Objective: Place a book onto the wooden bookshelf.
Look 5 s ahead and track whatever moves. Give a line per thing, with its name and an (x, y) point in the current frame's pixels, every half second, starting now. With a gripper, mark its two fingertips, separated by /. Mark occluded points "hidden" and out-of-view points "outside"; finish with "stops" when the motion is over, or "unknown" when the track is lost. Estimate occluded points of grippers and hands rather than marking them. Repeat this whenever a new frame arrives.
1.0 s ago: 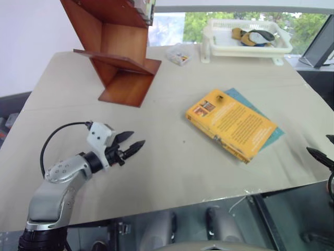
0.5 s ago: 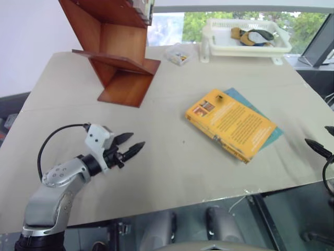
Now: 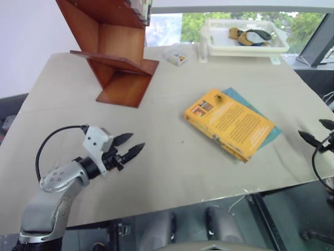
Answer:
yellow book: (231, 124) (228, 125) (215, 126) (201, 127) (204, 127) (205, 127) (213, 126) (219, 123) (229, 102) (241, 71) (253, 37)
teal book: (240, 121) (237, 122) (224, 125) (211, 126) (215, 126) (217, 127) (221, 128) stops
left gripper: (134, 134)/(145, 143) (135, 127)/(144, 142) (138, 135)/(144, 151) (138, 135)/(144, 151) (149, 132)/(157, 139) (175, 133)/(177, 131) (188, 131)/(187, 121) (191, 129)/(192, 123) (197, 111)/(199, 108) (205, 84)/(207, 84) (212, 53)/(216, 57)
right gripper: (298, 131)/(319, 120) (273, 120)/(291, 111) (251, 120)/(261, 113) (237, 121)/(245, 112) (259, 126)/(271, 113) (280, 139)/(292, 120) (285, 171)/(292, 144) (288, 180)/(295, 151) (288, 177)/(295, 149) (288, 170)/(295, 143) (286, 164)/(293, 138)

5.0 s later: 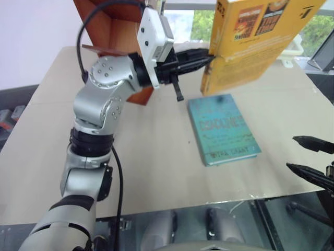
yellow book: (253, 37) (207, 42) (155, 36) (121, 42) (118, 41) (103, 44) (115, 50) (114, 42) (118, 46) (123, 49) (123, 49)
teal book: (222, 129) (222, 129) (222, 129) (222, 128) (218, 127) stops
left gripper: (212, 53)/(216, 57) (173, 38)/(174, 45) (128, 19)/(128, 27) (101, 30)/(99, 40) (101, 28)/(98, 39) (92, 29)/(90, 41) (102, 43)/(98, 56) (102, 26)/(97, 39) (106, 29)/(100, 45) (105, 31)/(97, 49) (101, 33)/(98, 55)
right gripper: (286, 164)/(293, 138) (282, 155)/(287, 130) (280, 148)/(282, 123) (280, 148)/(282, 124) (280, 147)/(284, 123) (281, 146)/(285, 122) (281, 146)/(285, 122) (281, 147)/(285, 123) (281, 147)/(285, 123) (281, 147)/(285, 123) (283, 149)/(288, 124)

